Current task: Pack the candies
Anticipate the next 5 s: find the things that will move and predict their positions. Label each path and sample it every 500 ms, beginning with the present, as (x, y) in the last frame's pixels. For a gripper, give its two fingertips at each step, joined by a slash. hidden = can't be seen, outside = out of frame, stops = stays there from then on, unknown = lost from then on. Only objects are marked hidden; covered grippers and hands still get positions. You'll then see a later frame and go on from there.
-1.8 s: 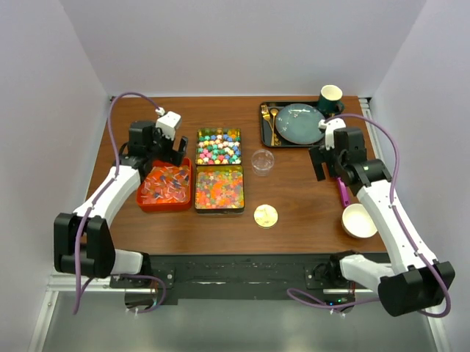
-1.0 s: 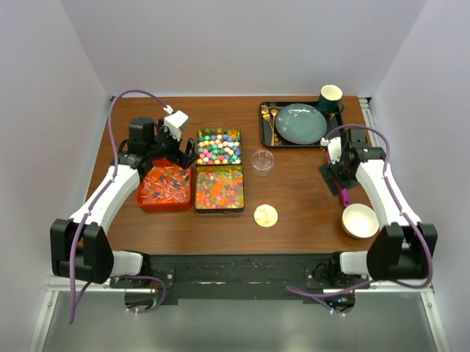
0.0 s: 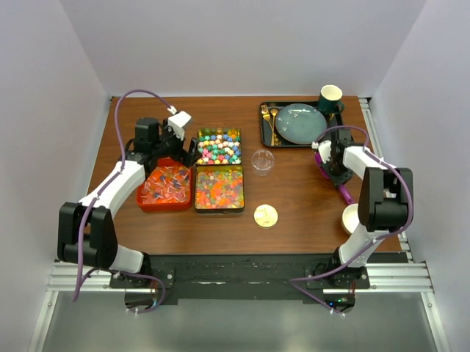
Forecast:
magenta plastic scoop: (332, 177) (306, 157) (278, 164) (266, 164) (262, 166) (260, 174) (258, 178) (259, 177) (261, 175) (278, 162) (303, 155)
robot's left gripper: (184, 141)/(201, 154) (201, 137)/(215, 147) (223, 140)/(229, 149) (235, 149)/(239, 153) (240, 151)/(241, 152) (241, 164)/(241, 164) (241, 167)/(241, 167) (241, 167)/(241, 167) (241, 167)/(241, 167) (237, 157)/(242, 159) (246, 140)/(256, 148)
robot's right gripper: (337, 186)/(340, 185) (307, 166)/(311, 162) (282, 176)/(285, 171) (273, 174)/(274, 168) (268, 171)/(269, 165) (264, 178)/(271, 159) (266, 183)/(272, 162) (267, 188)/(270, 171) (265, 186)/(267, 176) (284, 168)/(287, 163) (311, 160)/(316, 157)

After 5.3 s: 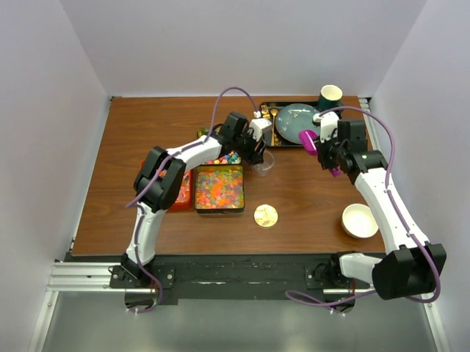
magenta plastic scoop: (319, 153) (317, 157) (316, 161) (314, 165) (295, 159) (261, 150) (251, 157) (244, 163) (240, 170) (240, 171) (238, 175)
clear round jar: (262, 162) (260, 178) (257, 203) (261, 214) stops
gold jar lid: (266, 216) (267, 218) (270, 224) (277, 235) stops
robot's left gripper: (254, 152)/(262, 160) (259, 171)/(263, 177) (264, 193)/(267, 199) (267, 201)/(270, 212) (212, 183)/(219, 199) (200, 194)/(208, 206) (201, 207)/(204, 216) (196, 212)/(198, 224) (197, 219)/(198, 232) (201, 216)/(202, 229) (202, 214)/(204, 227)
robot's right gripper: (319, 158)/(325, 156) (318, 162)/(324, 160) (317, 166)/(322, 164) (317, 171)/(322, 169) (301, 162)/(305, 157) (267, 155)/(266, 150) (260, 153)/(257, 148) (253, 152)/(249, 148) (250, 160)/(246, 156) (250, 162)/(246, 158) (249, 164)/(245, 160)

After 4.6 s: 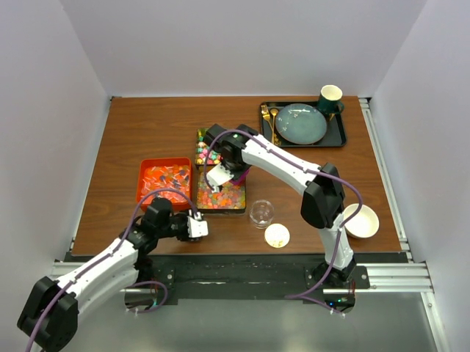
magenta plastic scoop: (239, 172) (238, 176) (236, 180) (235, 186) (224, 192) (223, 193) (222, 192) (225, 189) (243, 173) (273, 171) (300, 200)
robot's left gripper: (201, 216)/(203, 229) (201, 213)/(204, 226) (201, 215)/(203, 227) (201, 213)/(204, 226) (200, 214)/(203, 226) (200, 208)/(204, 221) (184, 172)/(196, 190) (165, 157)/(182, 172) (155, 154)/(175, 168) (166, 159)/(184, 174) (168, 159)/(187, 175)
robot's right gripper: (250, 162)/(246, 158) (249, 165)/(244, 161) (248, 172)/(244, 168) (247, 175)/(243, 171) (236, 185)/(233, 181) (230, 193)/(228, 188) (232, 190)/(230, 185) (236, 194)/(235, 189) (245, 178)/(246, 173) (291, 187)/(292, 181) (313, 202)/(312, 196)

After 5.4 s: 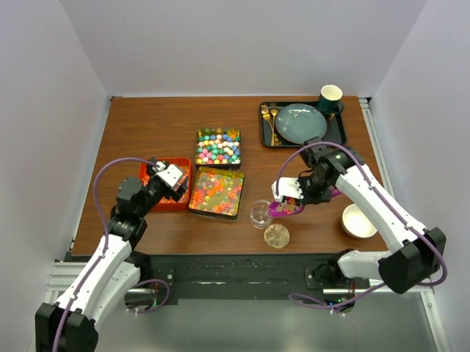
magenta plastic scoop: (303, 202) (300, 200) (292, 199) (288, 197) (271, 185) (247, 169) (239, 157) (242, 164) (240, 167) (230, 177) (223, 186)
robot's left gripper: (168, 161)/(187, 177) (167, 166)/(185, 181) (167, 167)/(186, 182) (175, 167)/(192, 183) (197, 152)/(197, 152) (204, 158)/(209, 164) (204, 158)/(208, 164) (184, 170)/(194, 187) (189, 201)/(193, 218) (186, 208)/(189, 224) (185, 210)/(188, 225)
robot's right gripper: (315, 202)/(313, 196) (312, 199)/(311, 193) (308, 194)/(306, 188) (306, 190)/(304, 185) (285, 184)/(285, 178) (248, 165)/(248, 160) (245, 159)/(245, 152) (253, 167)/(252, 162) (246, 164)/(243, 158) (237, 169)/(234, 163) (234, 178)/(232, 173)

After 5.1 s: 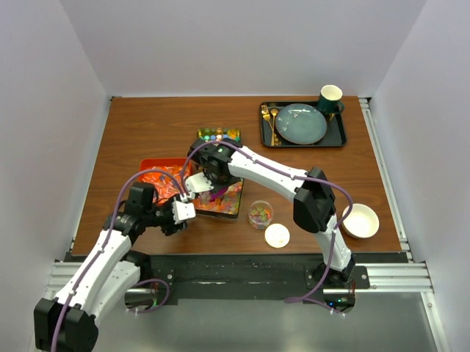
magenta plastic scoop: (222, 188) (221, 190) (217, 193) (213, 196) (212, 197) (213, 197) stops
square tin of gummy candies: (217, 193) (216, 193) (214, 194) (211, 196) stops
robot's left gripper: (185, 210)/(188, 225) (183, 204)/(187, 217) (178, 188)/(183, 198) (162, 161)/(173, 169) (151, 147)/(165, 154) (147, 146)/(161, 152) stops
robot's right gripper: (234, 180)/(231, 175) (234, 181)/(231, 177) (231, 187)/(228, 182) (225, 191)/(222, 187) (224, 195)/(221, 190) (223, 197)/(220, 193) (223, 198)/(221, 194) (225, 200)/(223, 195) stops

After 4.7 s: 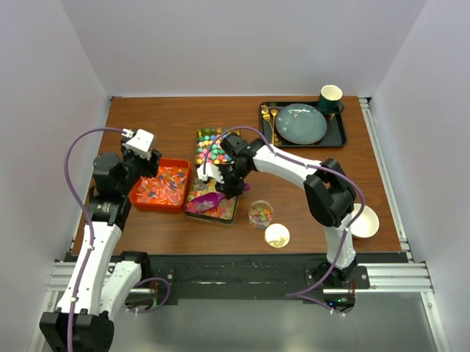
magenta plastic scoop: (216, 199) (216, 199) (218, 197) (222, 195) (225, 195) (230, 198) (231, 192) (231, 168) (265, 185) (288, 204) (299, 212)
square tin of gummy candies: (211, 198) (211, 198) (213, 198) (216, 197) (219, 197) (225, 198) stops
robot's left gripper: (144, 146)/(160, 152) (144, 146)/(159, 152) (145, 148)/(160, 155) (150, 148)/(164, 155) (152, 149)/(165, 157) (152, 146)/(166, 154) (151, 145)/(165, 154) (149, 141)/(164, 150) (157, 148)/(171, 157) (158, 146)/(173, 155) (163, 146)/(177, 156)
robot's right gripper: (227, 198)/(226, 193) (227, 202)/(226, 197) (227, 201)/(226, 196) (234, 198)/(233, 193) (234, 200)/(233, 194) (240, 204)/(239, 198) (238, 199)/(238, 194) (235, 175)/(236, 170) (276, 187)/(278, 181) (297, 212)/(298, 206) (310, 221)/(310, 214)

